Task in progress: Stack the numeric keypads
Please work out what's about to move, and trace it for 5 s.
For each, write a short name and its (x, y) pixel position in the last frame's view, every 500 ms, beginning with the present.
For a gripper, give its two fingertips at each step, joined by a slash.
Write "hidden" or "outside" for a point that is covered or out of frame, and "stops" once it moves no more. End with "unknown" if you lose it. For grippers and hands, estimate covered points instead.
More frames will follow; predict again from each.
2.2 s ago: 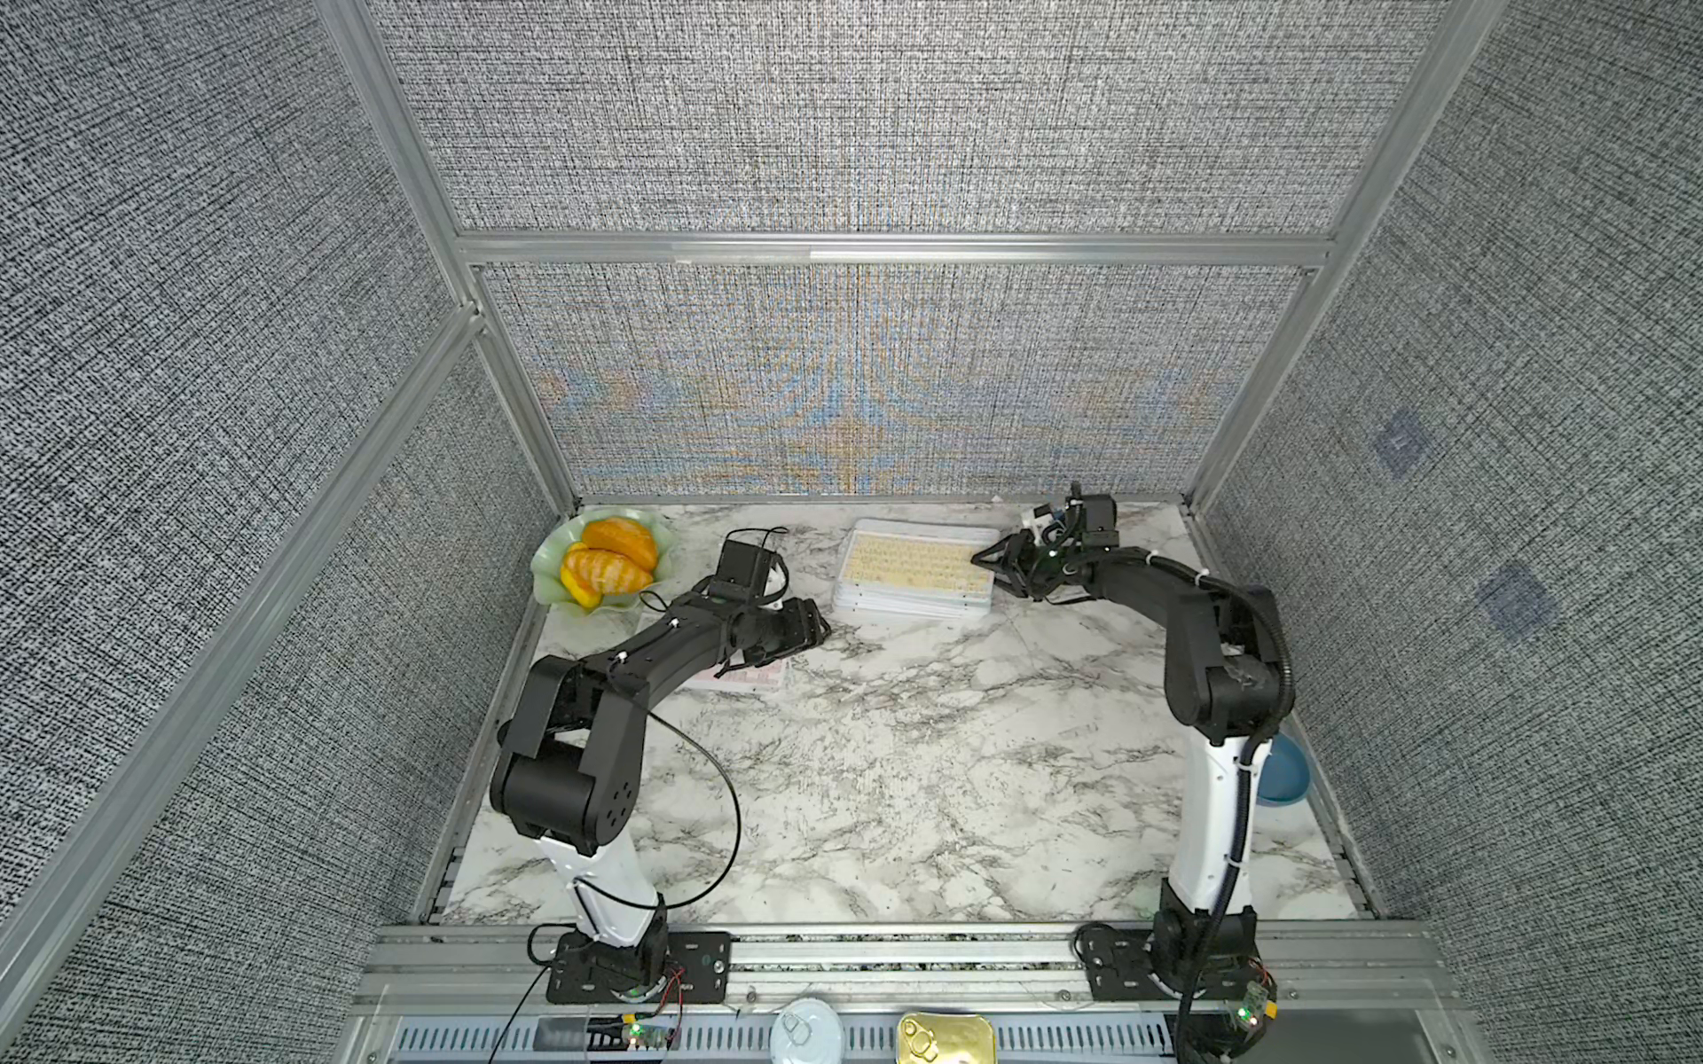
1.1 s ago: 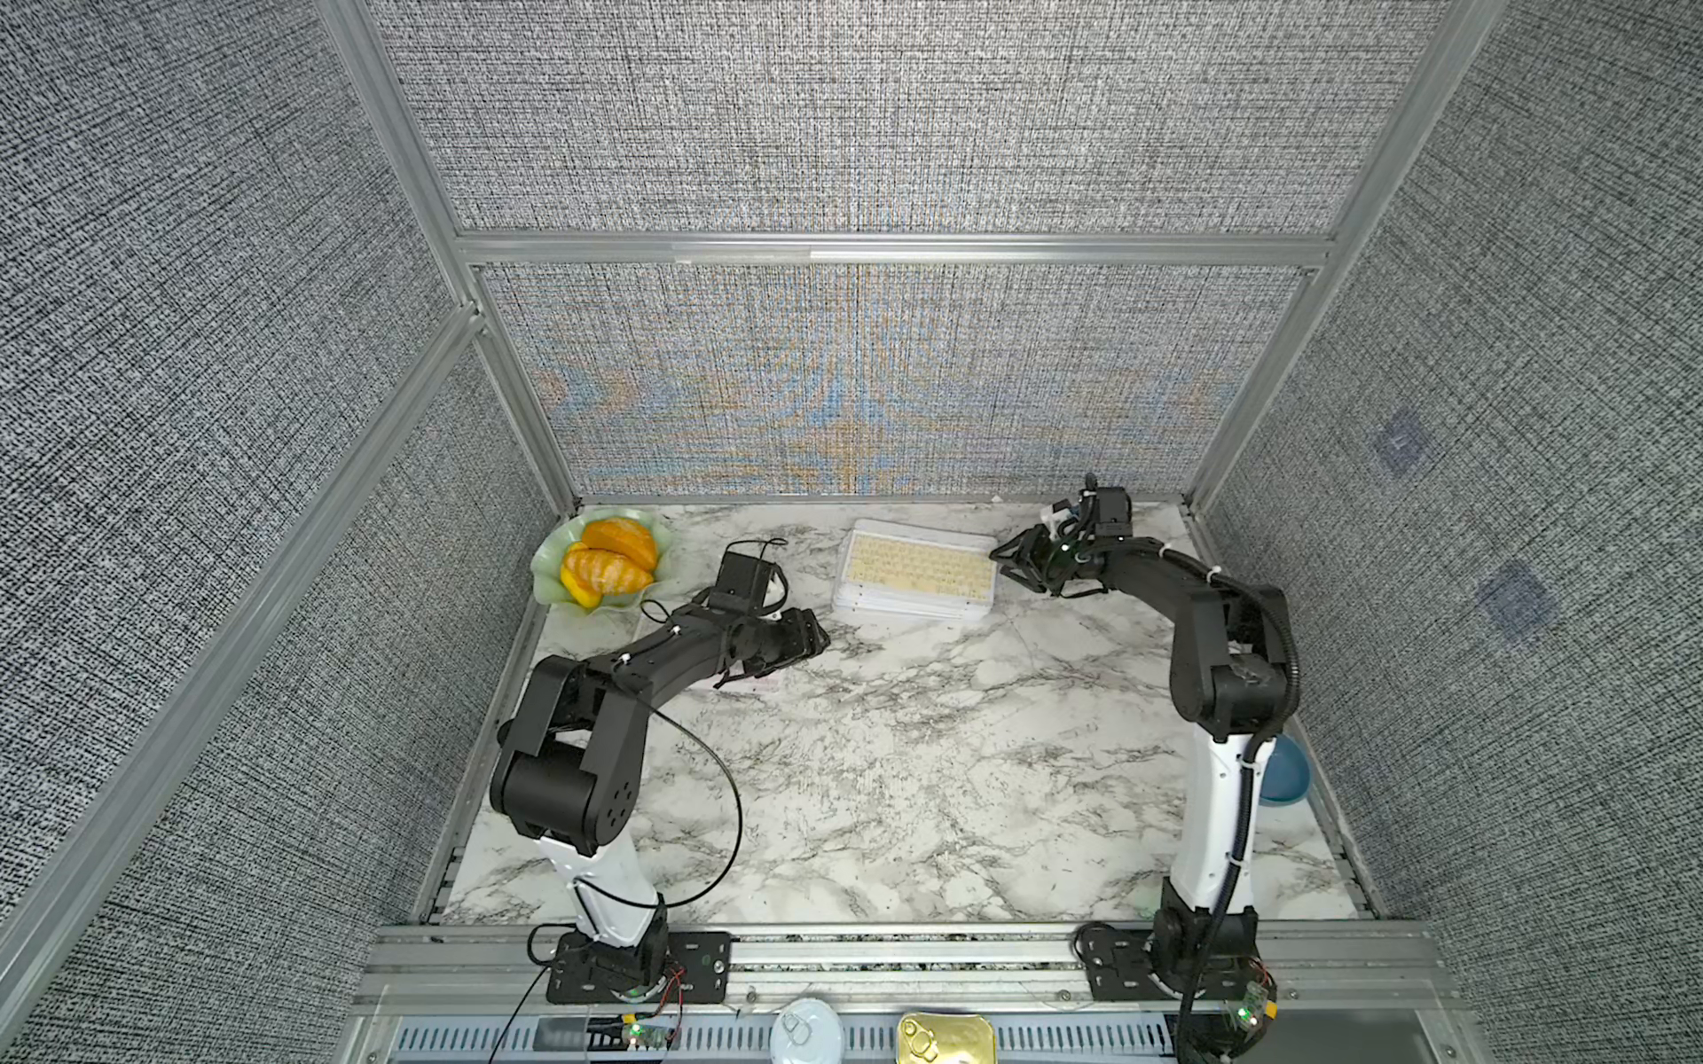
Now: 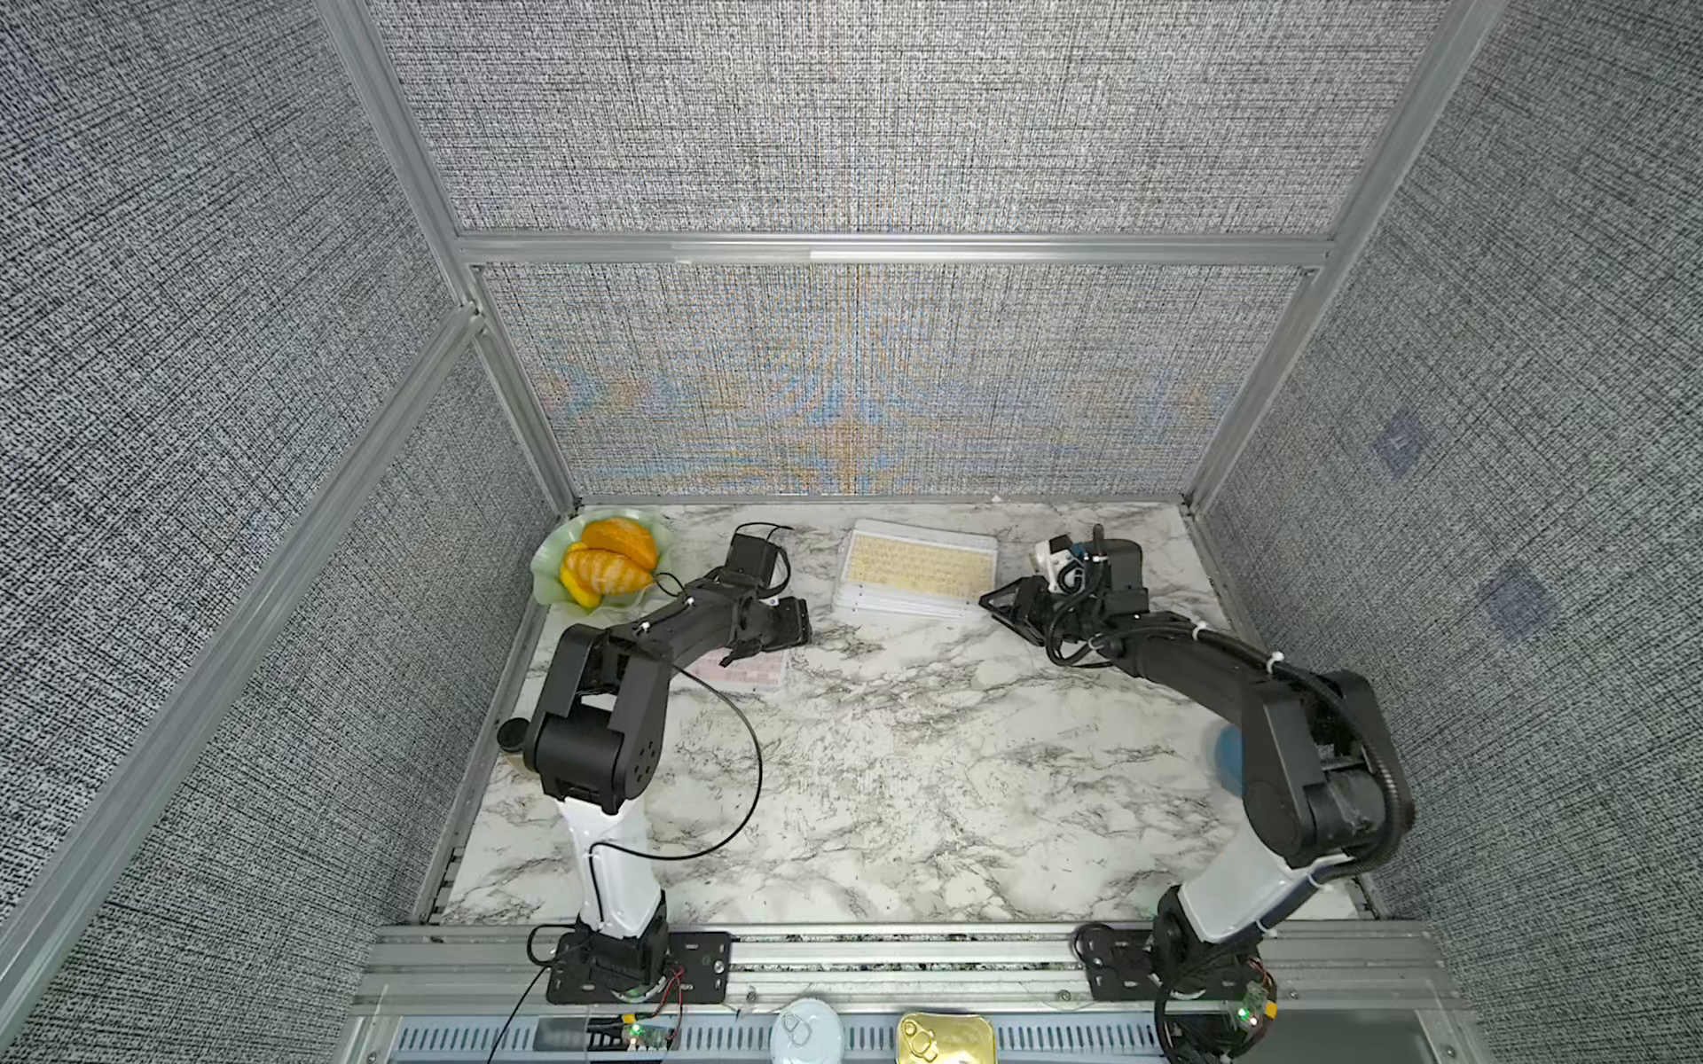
pink keypad: (710, 654) (710, 654) (737, 657) (812, 673) (884, 695) (885, 700) (887, 702) (899, 705) (922, 710) stops
left gripper: (809, 641)/(806, 622) (806, 646)/(806, 630) (835, 665)/(835, 646) (902, 694)/(904, 680) (947, 699)/(947, 685) (892, 656)/(890, 641) (847, 649)/(844, 633) (843, 687)/(842, 671) (876, 710)/(876, 694) stops
right gripper: (979, 598)/(985, 606) (974, 620)/(979, 625) (968, 636)/(971, 641) (966, 642)/(971, 648) (982, 649)/(987, 657) (1009, 662)/(1014, 670) (1016, 677)/(1022, 686) (1004, 692)/(1011, 703) stops

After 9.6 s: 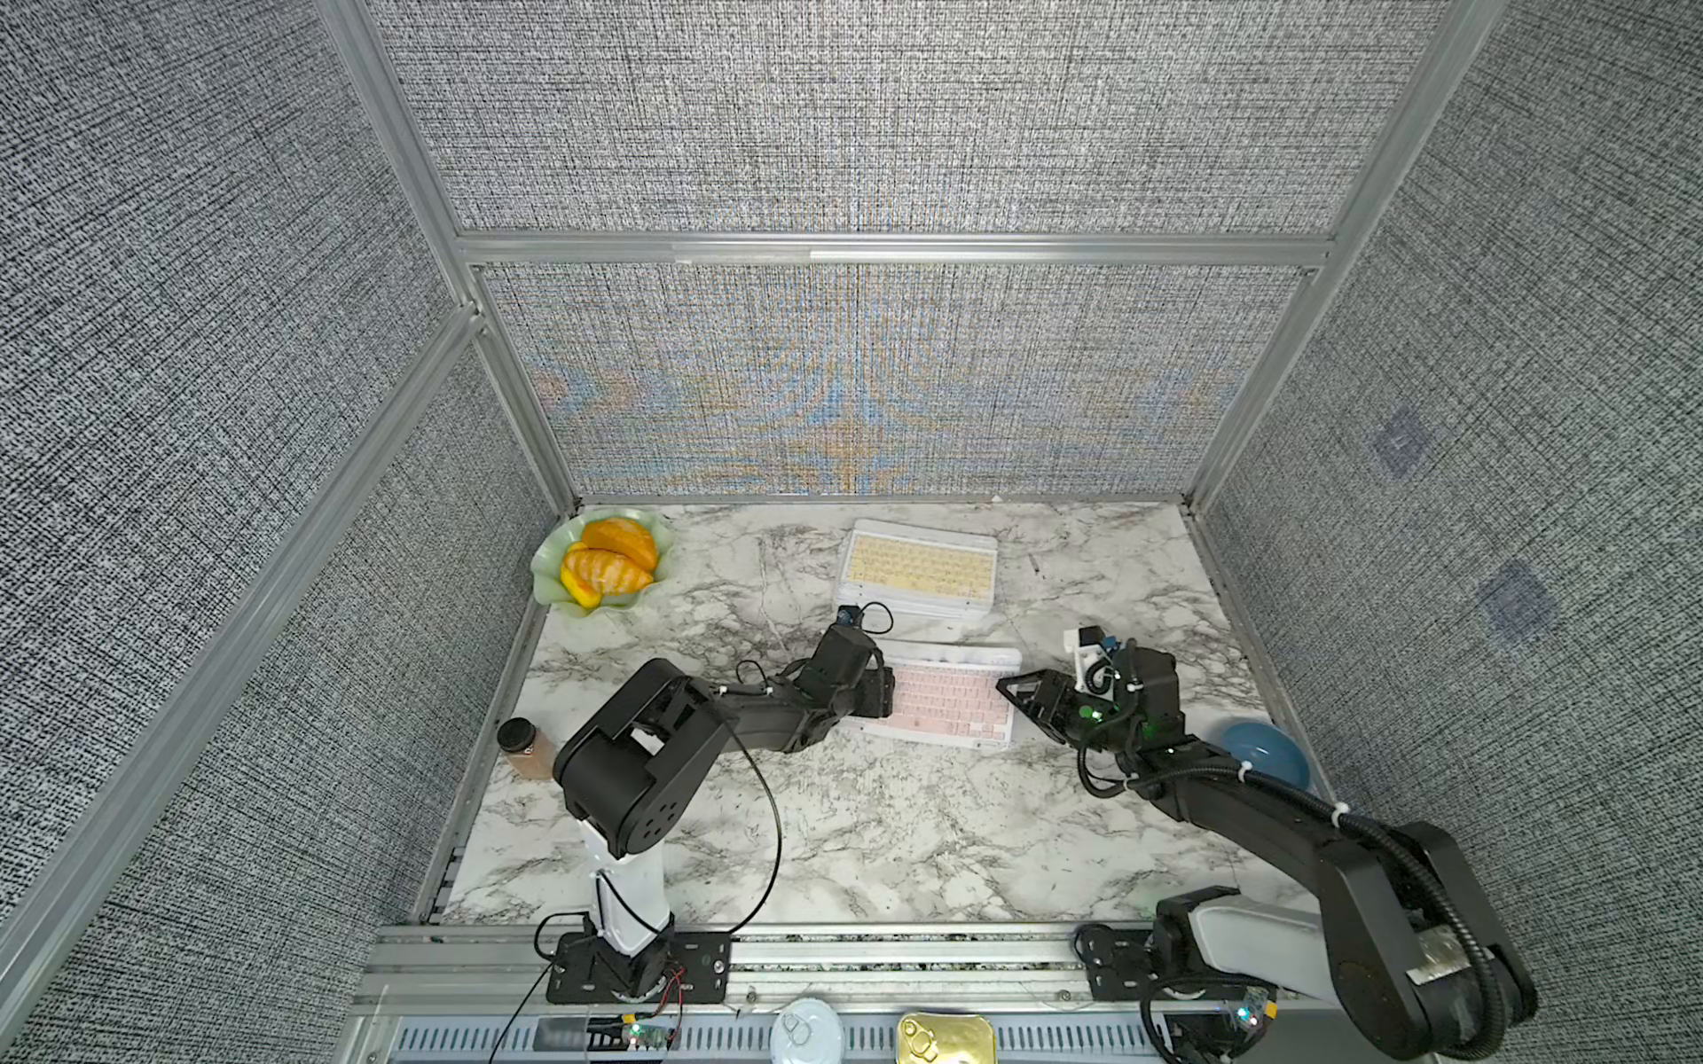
pink keypad: (934, 694) (953, 708) (958, 708) (974, 716) (980, 718) (981, 717) (981, 710) (984, 695) (963, 631) (937, 554) (923, 540)
left gripper: (889, 708)/(891, 689) (915, 716)/(923, 694) (921, 716)/(929, 697) (923, 721)/(931, 705) (926, 721)/(932, 705) (926, 721)/(934, 705) (922, 721)/(929, 705) (912, 721)/(915, 705) (878, 690)/(878, 674) (838, 651)/(834, 635) (823, 640)/(818, 624)
right gripper: (995, 684)/(1006, 697) (979, 700)/(995, 713) (982, 700)/(995, 713) (998, 708)/(1011, 721) (1009, 710)/(1022, 721) (1019, 709)/(1031, 721) (1023, 702)/(1034, 715) (1026, 689)/(1039, 700) (1007, 625)/(1019, 636) (981, 549)/(993, 560) (968, 534)/(981, 542)

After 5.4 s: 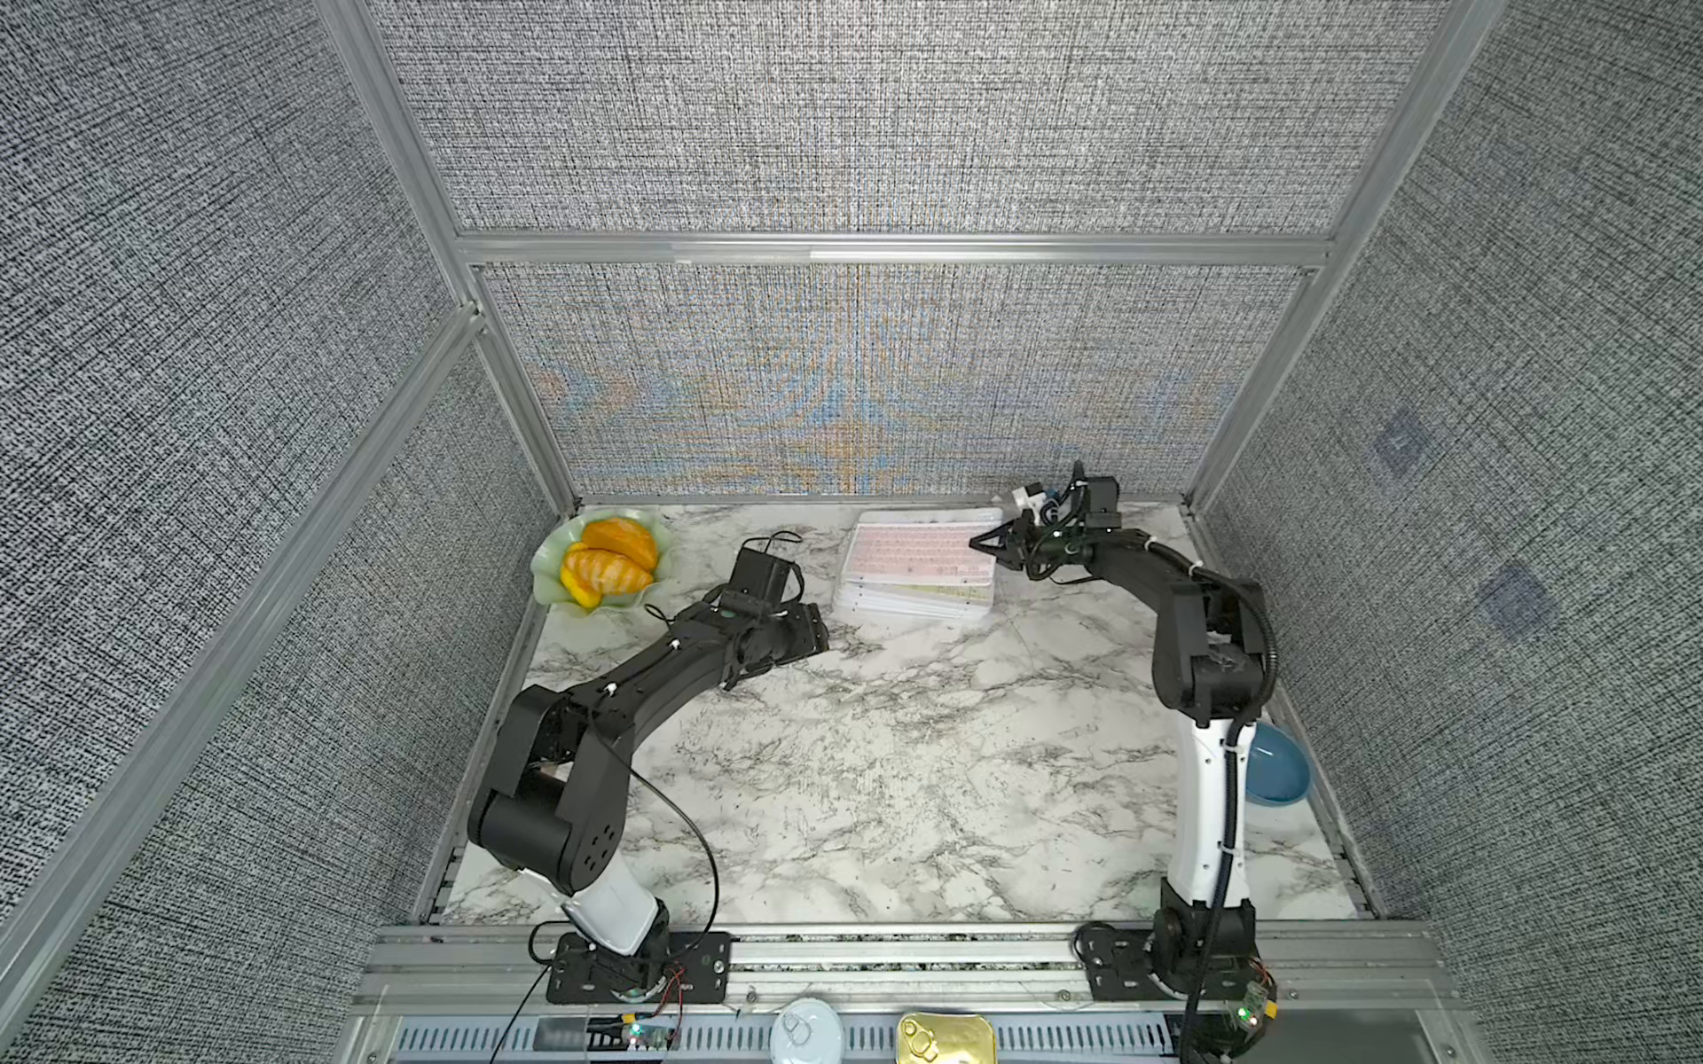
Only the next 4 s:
left gripper: (827, 646)/(822, 630) (833, 646)/(827, 630) (825, 644)/(820, 628) (787, 638)/(768, 613) (747, 629)/(632, 640) (711, 645)/(602, 655) (696, 640)/(594, 650) (672, 636)/(590, 653) (678, 637)/(600, 649)
right gripper: (968, 543)/(979, 551) (974, 548)/(985, 556) (998, 540)/(1012, 552) (1053, 564)/(1065, 583) (1104, 624)/(1102, 656) (1116, 649)/(1104, 685) (1120, 646)/(1101, 686) (1116, 634)/(1098, 677) (1110, 636)/(1094, 681)

